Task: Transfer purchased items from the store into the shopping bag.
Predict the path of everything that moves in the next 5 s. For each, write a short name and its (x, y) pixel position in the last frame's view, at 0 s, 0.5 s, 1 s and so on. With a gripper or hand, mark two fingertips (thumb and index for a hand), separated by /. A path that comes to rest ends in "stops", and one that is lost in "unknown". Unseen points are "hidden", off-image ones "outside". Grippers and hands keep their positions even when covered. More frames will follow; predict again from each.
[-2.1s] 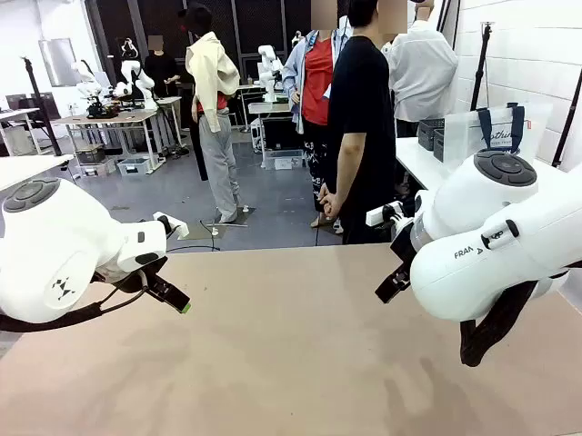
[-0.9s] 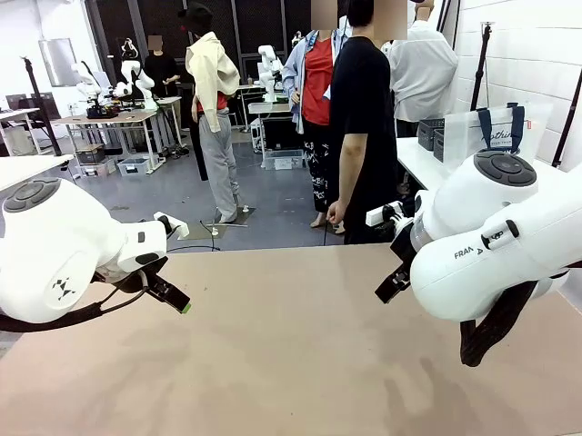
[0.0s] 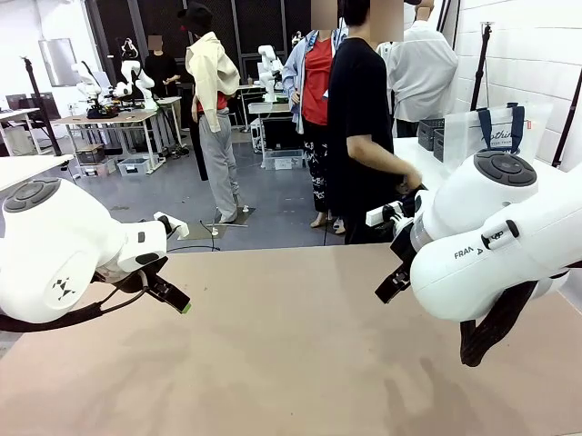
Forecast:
translucent shopping bag with navy handles: (496, 145) (497, 145) (498, 145) (488, 137) (470, 123) (440, 122) (394, 145) (343, 177) (316, 217) (307, 250) (306, 265)
hand on the left: (419, 180)/(416, 189) (435, 167)/(432, 176) (450, 154)/(448, 163) (438, 142)/(437, 153) (419, 131)/(419, 142) (392, 130)/(393, 141) (357, 140)/(358, 150) (318, 156)/(320, 167) (295, 176)/(294, 193) (287, 203)/(284, 223) (279, 219)/(277, 239)
hand on the right: outside outside outside outside (406, 146)/(405, 156) (397, 137)/(402, 147) outside (368, 174)/(369, 189) (348, 216)/(357, 240) (340, 245)/(346, 269) (340, 251)/(349, 275)

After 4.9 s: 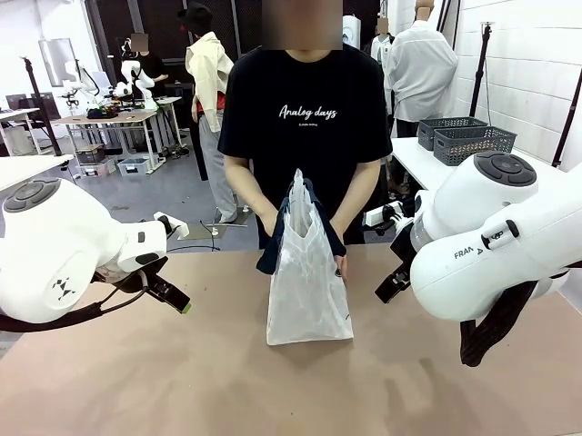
hand on the left: (279, 220)/(277, 240) (279, 216)/(276, 235) (280, 226)/(277, 242) (273, 241)/(269, 253) (292, 243)/(287, 255) (332, 243)/(327, 254) (372, 240)/(365, 251) (399, 231)/(391, 239) (398, 235)/(387, 242) (400, 231)/(391, 239) (400, 216)/(391, 225)
hand on the right: (337, 258)/(344, 282) (349, 224)/(368, 250) (387, 224)/(393, 238) (383, 226)/(387, 239) (377, 212)/(381, 225) (380, 184)/(383, 196) (382, 162)/(385, 173) outside (443, 142)/(443, 153) (445, 133)/(444, 150) (444, 129)/(443, 145)
robot's left gripper: (186, 311)/(157, 293) (186, 311)/(157, 293) (186, 311)/(157, 293) (186, 311)/(157, 293) (190, 310)/(161, 293) (213, 301)/(182, 290) (225, 253)/(192, 247) (237, 231)/(204, 226) (249, 212)/(210, 214) (276, 202)/(233, 213) (278, 200)/(235, 212)
robot's right gripper: (412, 278)/(382, 300) (412, 278)/(382, 300) (412, 278)/(382, 300) (412, 278)/(382, 300) (409, 279)/(378, 300) (401, 267)/(368, 282) (406, 200)/(365, 208) (400, 176)/(357, 184) (393, 172)/(350, 178) (360, 166)/(316, 164) (357, 167)/(313, 164)

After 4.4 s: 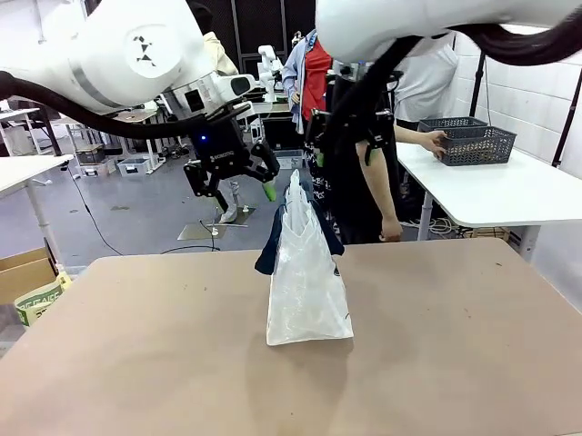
translucent shopping bag with navy handles: (306, 265) (306, 265) (306, 265) (306, 265) (306, 265) (306, 265) (306, 264) (303, 261) (294, 257) (284, 253) (275, 248)
dark gray plastic basket: (474, 145) (477, 140) (481, 136) (484, 150) (487, 177) (484, 209) (473, 249) (474, 265) (471, 269) (466, 271) (462, 272)
brown spiral notebook: hidden hidden hidden hidden hidden (478, 212) (462, 250) (463, 265) (460, 269) (456, 271) (452, 272)
hand on the left: (400, 233)/(391, 242) (400, 219)/(391, 228) (400, 205)/(392, 214) (391, 198)/(384, 209) (376, 197)/(371, 208) (365, 197)/(362, 208) (362, 198)/(358, 208) (400, 198)/(395, 208) (407, 204)/(402, 214) (406, 211)/(402, 222) (406, 218)/(402, 230)
hand on the right: (446, 134)/(445, 151) (444, 129)/(443, 146) (443, 125)/(442, 141) (441, 133)/(437, 149) (439, 149)/(431, 166) (436, 169)/(432, 186) (431, 195)/(445, 210) (434, 209)/(447, 223) (430, 205)/(444, 222) (424, 198)/(440, 216) (417, 190)/(436, 210)
robot's left gripper: (273, 201)/(229, 212) (277, 200)/(233, 211) (285, 201)/(242, 215) (289, 212)/(248, 227) (288, 220)/(248, 234) (289, 219)/(249, 234) (285, 224)/(255, 234) (275, 231)/(265, 234) (242, 231)/(242, 232) (215, 237)/(214, 237) (206, 232)/(205, 232)
robot's right gripper: (365, 166)/(320, 164) (361, 163)/(316, 161) (338, 183)/(296, 174) (337, 193)/(295, 184) (343, 203)/(301, 196) (342, 211)/(300, 205) (328, 212)/(299, 209) (318, 212)/(312, 211) (332, 205)/(332, 205) (341, 203)/(341, 203) (344, 210)/(343, 210)

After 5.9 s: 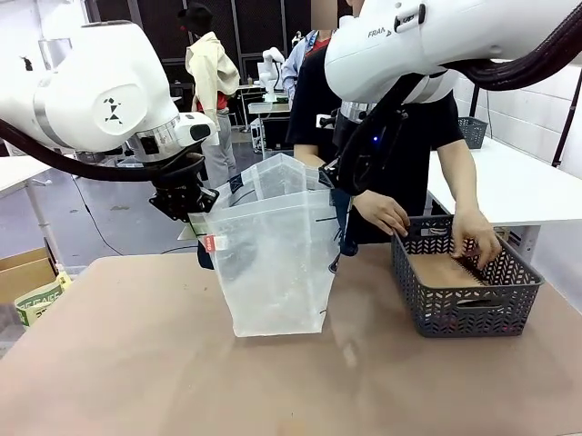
brown spiral notebook: (446, 274) (442, 258) (406, 173) (397, 170) hidden hidden hidden hidden hidden (277, 96) (266, 134)
small black and blue tool: hidden hidden (467, 298) (467, 298) (467, 298) (467, 298) (465, 295) (462, 290) (444, 231) (387, 153) hidden
hand on the left: (408, 222)/(406, 235) (414, 206)/(416, 221) (400, 163)/(406, 176) (389, 166)/(398, 181) (364, 178)/(372, 192) outside outside outside outside (250, 77)/(276, 99) (256, 89)/(260, 114)
hand on the right: (457, 254)/(481, 267) (452, 241)/(471, 247) (400, 143)/(408, 154) (413, 160)/(404, 175) (436, 245)/(449, 255) (447, 285)/(472, 299) (447, 281)/(469, 302) (446, 280)/(464, 296) (435, 224)/(444, 238) (395, 143)/(387, 164) (380, 154)/(376, 171)

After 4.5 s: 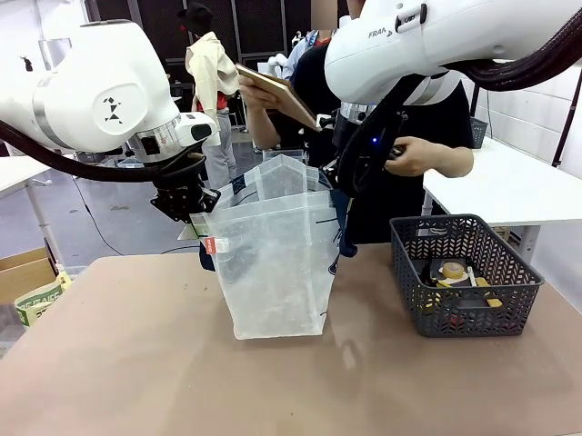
brown spiral notebook: (277, 96) (266, 134) (273, 171) (276, 217) (276, 268) (277, 295) stops
small black and blue tool: (387, 153) hidden hidden hidden hidden (283, 147) (280, 205) (277, 263) (276, 298) stops
small tape roll: (452, 271) (452, 271) (452, 271) (452, 271) (452, 271) (452, 271) (452, 271) (452, 271) (452, 268) (451, 261) (450, 254)
hand on the left: (250, 77)/(276, 99) (256, 89)/(260, 114) (251, 132)/(260, 152) (249, 182)/(262, 194) (246, 164)/(247, 177) (261, 131)/(250, 148) (311, 154)/(300, 165) (362, 176)/(351, 183) (403, 204)/(393, 210) (431, 240)/(419, 250) (459, 276)/(446, 291)
hand on the right: (395, 143)/(387, 164) (380, 154)/(376, 171) (384, 148)/(378, 166) (377, 145)/(372, 163) (326, 129)/(325, 148) (304, 127)/(307, 147) (355, 167)/(363, 184) (406, 206)/(419, 221) (440, 234)/(455, 247) (449, 246)/(462, 257) (457, 257)/(469, 267)

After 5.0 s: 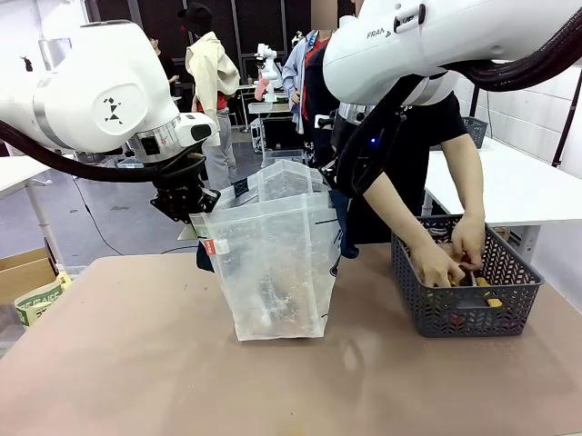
yellow-handled screwdriver: (437, 292) (423, 246) (390, 195) (283, 116) (253, 153) (260, 270) (257, 319) stops
small tape roll: (450, 254) (446, 260) (445, 246) (438, 156) (351, 107) (281, 110) (251, 157) (271, 258) (287, 307) stops
black-handled scissors: hidden hidden (444, 259) (440, 165) (347, 111) (281, 120) (257, 169) (276, 261) (292, 307) stops
hand on the left: (459, 276)/(446, 291) (439, 229)/(431, 240) (401, 177)/(398, 187) (294, 104)/(290, 119) (272, 147)/(259, 156) (276, 174)/(266, 185) (270, 140)/(260, 154) (275, 125)/(268, 140) (335, 159)/(329, 173) (418, 219)/(409, 231) (447, 273)/(438, 283)
hand on the right: (457, 257)/(469, 267) (440, 260)/(455, 271) (431, 244)/(447, 256) (436, 151)/(443, 164) (353, 101)/(346, 116) (283, 108)/(284, 125) (250, 154)/(262, 167) (257, 161)/(269, 171) (346, 198)/(362, 207) (454, 264)/(475, 271) (463, 267)/(482, 274)

